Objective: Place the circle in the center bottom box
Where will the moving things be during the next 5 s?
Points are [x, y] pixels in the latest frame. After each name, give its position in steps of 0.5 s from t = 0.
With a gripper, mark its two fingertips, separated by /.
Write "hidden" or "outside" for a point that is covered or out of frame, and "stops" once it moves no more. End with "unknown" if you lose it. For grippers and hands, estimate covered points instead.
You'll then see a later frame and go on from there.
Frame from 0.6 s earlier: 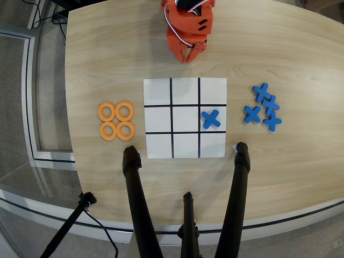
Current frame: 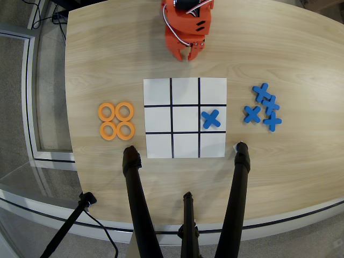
orange ring: [124, 111] hidden hidden hidden hidden hidden hidden hidden hidden [181, 86] [185, 89]
gripper: [182, 59]/[187, 59] [158, 94]/[170, 99] [125, 116]/[136, 122] [123, 111]/[134, 117] [128, 112]/[139, 118] [131, 106]/[142, 112] [133, 96]/[137, 98] [136, 85]/[138, 86] [182, 82]/[184, 82] [189, 89]/[191, 89] [193, 90]/[195, 91]

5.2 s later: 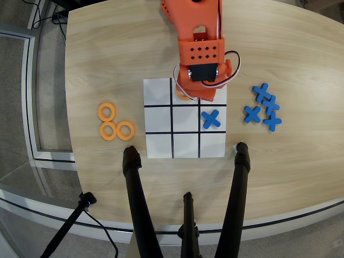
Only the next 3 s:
gripper: [192, 90]/[199, 92] [195, 90]/[215, 93] [193, 59]/[196, 59] [169, 58]/[169, 58] [137, 9]/[137, 9] stops

